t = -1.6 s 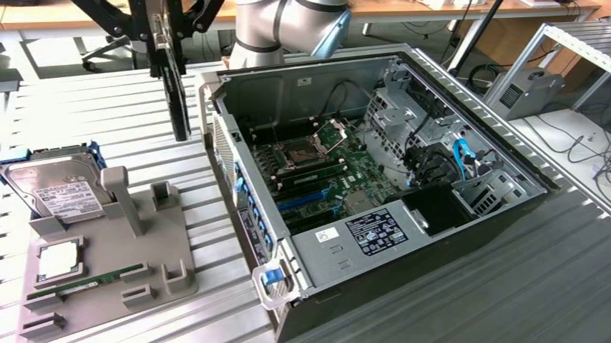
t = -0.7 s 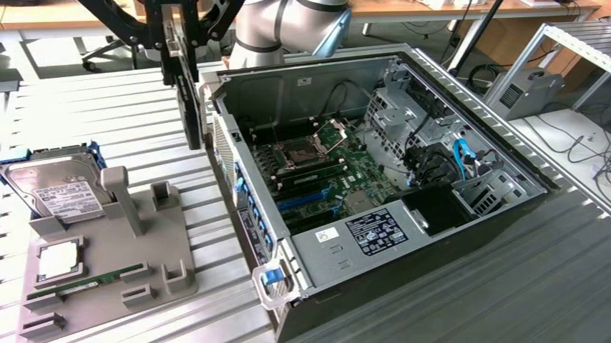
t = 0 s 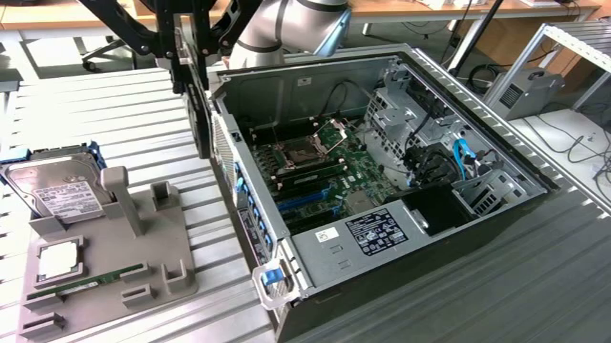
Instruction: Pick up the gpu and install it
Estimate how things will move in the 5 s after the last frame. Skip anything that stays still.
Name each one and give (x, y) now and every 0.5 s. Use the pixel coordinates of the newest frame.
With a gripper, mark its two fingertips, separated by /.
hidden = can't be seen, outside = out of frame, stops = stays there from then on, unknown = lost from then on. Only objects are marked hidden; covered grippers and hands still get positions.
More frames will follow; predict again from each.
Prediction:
graphics card with fan: (196, 99) (200, 104) (205, 109) (208, 114) (211, 118) (215, 122) (219, 125) (223, 128) (228, 130) (233, 132) (240, 133)
gripper: (200, 86)/(182, 88) (204, 90)/(186, 92) (208, 94)/(190, 96) (211, 98)/(194, 100) (214, 102)/(196, 104) (218, 105)/(200, 108) (222, 108)/(204, 111) (226, 110)/(209, 113) (230, 112)/(212, 115) (235, 113)/(218, 116) (243, 115)/(225, 117)

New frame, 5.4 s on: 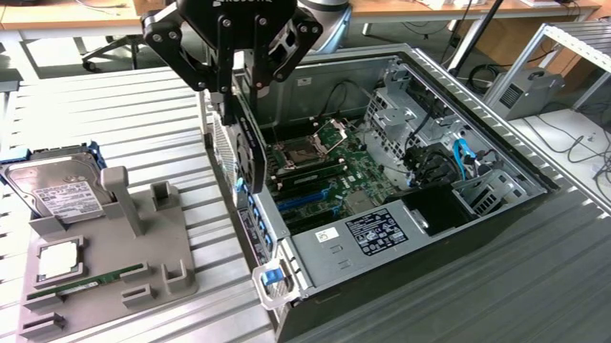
graphics card with fan: (245, 134) (251, 136) (256, 137) (261, 137) (265, 138) (270, 139) (275, 139) (281, 139) (290, 138) (299, 137) (306, 136)
gripper: (247, 116)/(230, 118) (251, 117)/(235, 119) (257, 118)/(240, 120) (261, 119)/(245, 121) (266, 119)/(249, 122) (270, 119)/(254, 122) (276, 120)/(260, 123) (281, 121)/(265, 123) (292, 120)/(277, 122) (301, 118)/(286, 121) (307, 118)/(292, 120)

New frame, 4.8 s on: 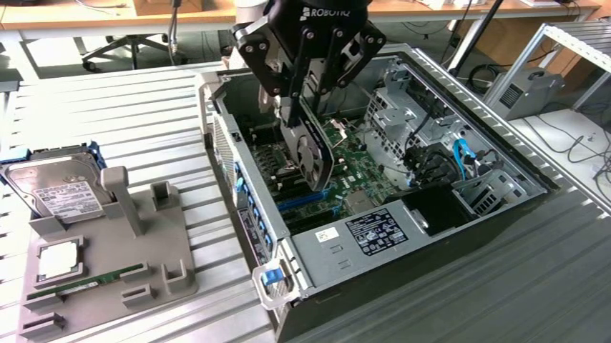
graphics card with fan: (305, 136) (309, 136) (314, 135) (319, 133) (323, 133) (328, 132) (332, 131) (336, 131) (341, 130) (346, 129) (350, 129)
gripper: (305, 118)/(290, 121) (310, 117)/(295, 120) (314, 117)/(299, 119) (318, 116)/(304, 119) (323, 116)/(309, 118) (327, 115)/(313, 118) (331, 115)/(318, 117) (336, 114)/(323, 117) (341, 114)/(328, 116) (346, 113)/(333, 116) (350, 113)/(337, 115)

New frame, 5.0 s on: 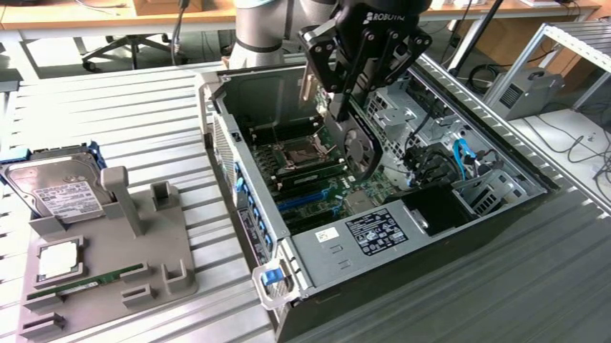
graphics card with fan: (350, 129) (354, 127) (357, 126) (361, 125) (364, 124) (367, 123) (369, 122) (372, 120) (373, 117) (370, 110) (367, 104)
gripper: (350, 113)/(337, 115) (354, 112)/(341, 114) (358, 112)/(346, 114) (362, 111)/(350, 113) (366, 111)/(353, 113) (368, 110)/(356, 112) (370, 109)/(357, 112) (372, 107)/(360, 109) (374, 103)/(362, 105) (371, 96)/(360, 98) (368, 91)/(357, 93)

